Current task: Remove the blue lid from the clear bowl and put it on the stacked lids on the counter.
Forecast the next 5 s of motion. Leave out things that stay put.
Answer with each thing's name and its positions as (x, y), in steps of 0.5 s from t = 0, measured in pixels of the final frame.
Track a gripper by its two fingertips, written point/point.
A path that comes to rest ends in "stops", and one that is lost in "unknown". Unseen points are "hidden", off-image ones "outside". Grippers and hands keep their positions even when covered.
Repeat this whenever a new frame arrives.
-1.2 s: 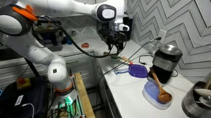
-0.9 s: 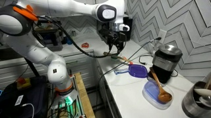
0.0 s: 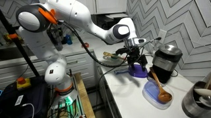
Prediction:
translucent blue lid: (156, 92) (156, 92) (156, 92) (156, 92) (156, 92) (156, 92) (156, 92) (156, 92) (155, 92) (154, 92) (151, 89)
gripper: (144, 71)/(134, 70) (144, 77)/(134, 76) (146, 79)/(137, 78) (146, 83)/(140, 81) (148, 82)/(142, 80) (149, 81)/(145, 79) (151, 80)/(148, 78) (152, 79)/(149, 78) (153, 80)/(150, 80) (153, 80)/(152, 80) (153, 77)/(153, 77)

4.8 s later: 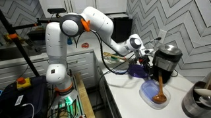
translucent blue lid: (152, 91) (148, 85) (144, 79) (136, 72) (128, 70) (130, 67) (133, 60) (134, 62) (137, 63) (139, 63) (139, 67)
gripper: (153, 79)/(153, 79) (153, 73)/(152, 73) (149, 66)/(149, 66) (141, 60)/(141, 60) (131, 58)/(131, 58) (131, 56)/(131, 56) (132, 47)/(131, 47) (132, 52)/(131, 52) (134, 53)/(134, 53) (138, 53)/(137, 53) (138, 53)/(135, 56)

